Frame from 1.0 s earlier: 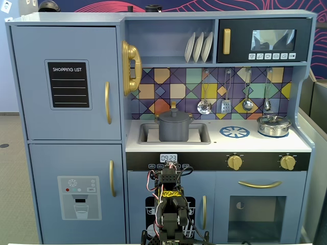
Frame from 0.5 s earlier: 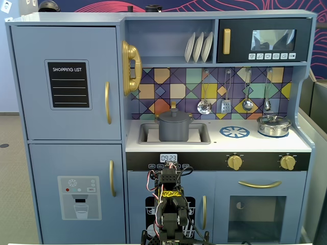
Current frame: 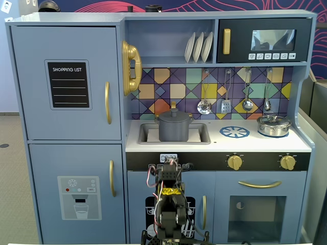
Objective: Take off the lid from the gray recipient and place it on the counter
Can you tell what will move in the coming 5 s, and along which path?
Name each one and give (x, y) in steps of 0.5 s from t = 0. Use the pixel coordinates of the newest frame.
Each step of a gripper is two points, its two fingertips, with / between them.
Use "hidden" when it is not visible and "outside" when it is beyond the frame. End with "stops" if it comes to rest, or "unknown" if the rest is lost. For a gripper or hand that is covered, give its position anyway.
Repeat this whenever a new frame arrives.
gray pot lid: (174, 116) (174, 116) (174, 116) (174, 116) (174, 116) (174, 112) (202, 112) (220, 121) (226, 135) (227, 140) (227, 140)
black robot gripper: (169, 170)/(174, 170) (169, 151)/(177, 151) (169, 132)/(181, 131) (169, 113)/(184, 112) (171, 112)/(178, 111) (171, 107)/(177, 107) (198, 108)/(204, 109) (216, 117)/(222, 118) (224, 130)/(230, 131) (225, 134)/(231, 136) (223, 133)/(232, 136)

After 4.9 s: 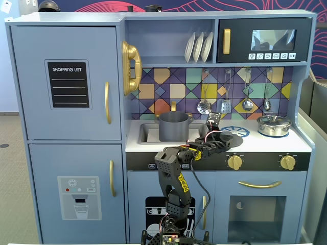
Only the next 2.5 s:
black robot gripper: (224, 134)/(232, 137) (220, 130)/(230, 133) (187, 144)/(195, 145) (172, 165)/(177, 165) (170, 175)/(174, 175) (170, 175)/(174, 175)

